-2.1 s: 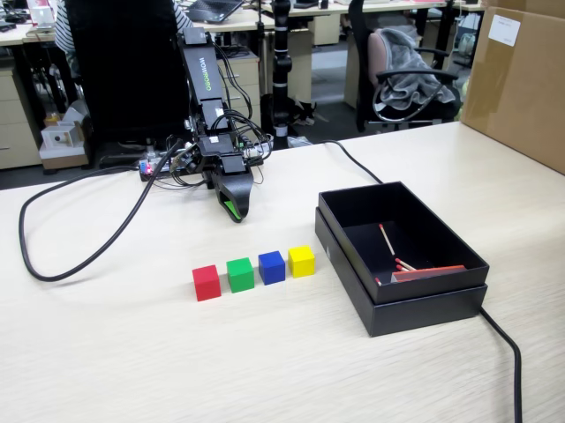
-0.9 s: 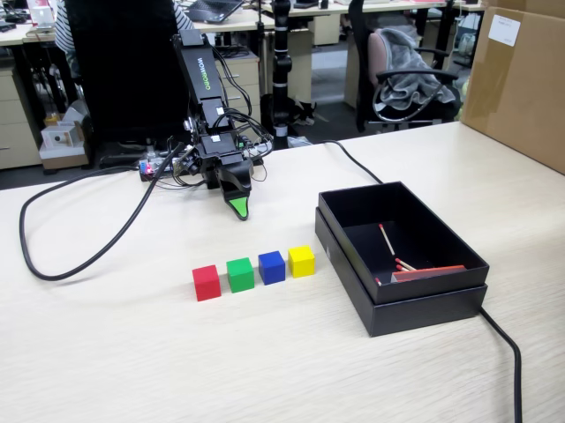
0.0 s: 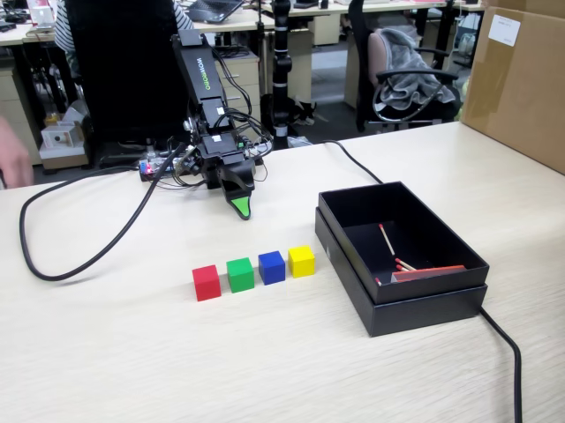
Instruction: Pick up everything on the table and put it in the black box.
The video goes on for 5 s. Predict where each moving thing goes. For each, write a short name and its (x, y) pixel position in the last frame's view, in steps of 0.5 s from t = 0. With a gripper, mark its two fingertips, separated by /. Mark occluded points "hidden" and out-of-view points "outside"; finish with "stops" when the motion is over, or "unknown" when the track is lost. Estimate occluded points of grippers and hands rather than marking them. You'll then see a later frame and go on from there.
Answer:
yellow cube: (301, 262) (301, 262) (301, 262) (301, 262) (301, 262) (301, 262) (301, 262) (301, 262) (300, 261) (330, 205) (350, 182)
black robot gripper: (246, 219)/(249, 194) (246, 219)/(249, 194) (244, 211)/(257, 199) (268, 193)/(284, 185) (283, 192)/(299, 199) (288, 217)/(304, 229) (293, 243)/(309, 259) (297, 256)/(309, 275) (298, 259)/(306, 275) (324, 208)/(338, 217) (341, 187)/(360, 193)

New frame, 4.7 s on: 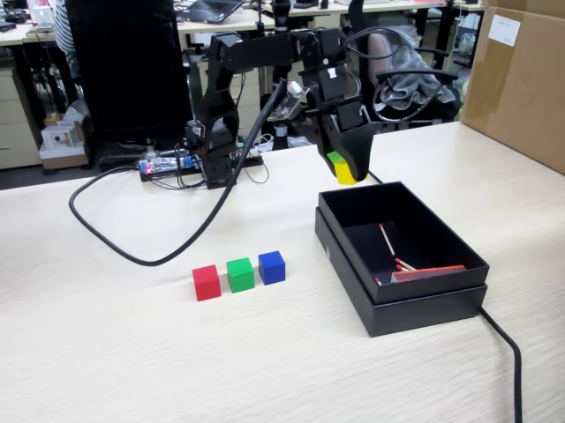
yellow cube: (350, 168) (350, 191) (350, 213) (356, 238) (358, 244) stops
blue cube: (272, 268) (272, 268) (272, 268) (272, 268) (272, 268) (272, 268) (272, 268) (272, 268) (272, 268) (272, 268) (291, 247)
black robot gripper: (341, 174)/(360, 180) (342, 195)/(359, 203) (343, 215)/(359, 225) (343, 217)/(369, 225) (320, 171)/(345, 162) (286, 179)/(306, 168) (252, 203)/(265, 193) (250, 212)/(262, 198) (257, 230)/(269, 229) (263, 254)/(276, 264) (284, 244)/(298, 254)

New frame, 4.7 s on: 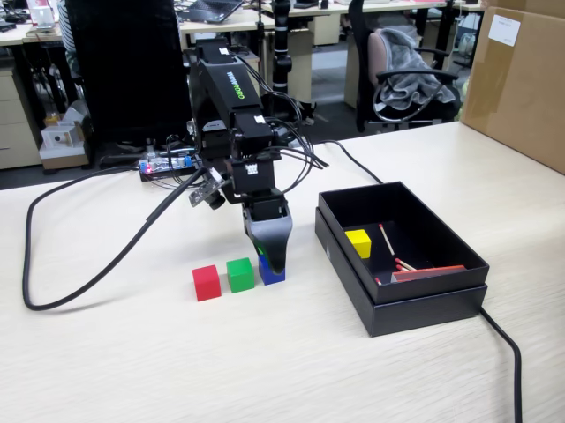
blue cube: (272, 268) (304, 233) (336, 198) (365, 208) (369, 236) (377, 253) (380, 260) stops
black robot gripper: (267, 262)/(278, 273) (296, 233)/(312, 241) (326, 204)/(345, 210) (357, 211)/(378, 218) (358, 233)/(381, 238) (320, 212)/(344, 201) (288, 213)/(308, 201) (261, 226)/(273, 225) (233, 240)/(237, 249) (235, 259)/(240, 273) (239, 266)/(243, 281)

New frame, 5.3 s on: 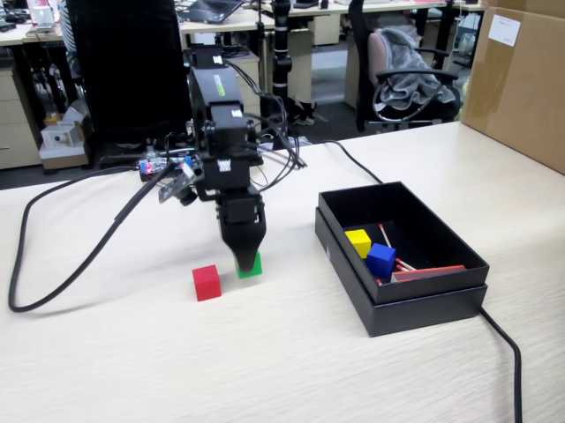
green cube: (248, 262) (354, 166) (367, 208) (367, 219) (367, 226) stops
black robot gripper: (244, 258)/(246, 271) (343, 171)/(364, 169) (357, 208)/(376, 214) (340, 190)/(368, 183) (290, 183)/(309, 165) (244, 200)/(249, 184) (224, 208)/(225, 195) (206, 222)/(201, 224) (200, 253)/(195, 269) (205, 275)/(204, 295) (208, 276)/(211, 295)

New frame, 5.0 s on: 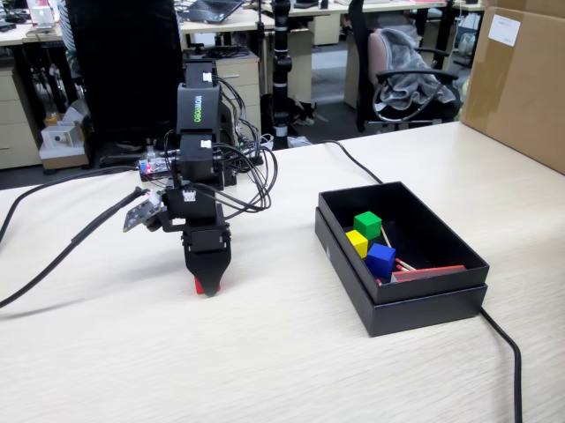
red cube: (207, 277) (234, 221) (273, 207) (318, 219) (364, 232) (388, 240) (396, 245) stops
black robot gripper: (208, 276)/(211, 295) (235, 221)/(242, 236) (267, 202)/(279, 212) (302, 207)/(322, 212) (337, 211)/(364, 212) (322, 191)/(348, 174) (274, 166)/(294, 130) (241, 186)/(246, 155) (238, 200)/(243, 170) (236, 213)/(240, 185) (234, 224)/(238, 197)

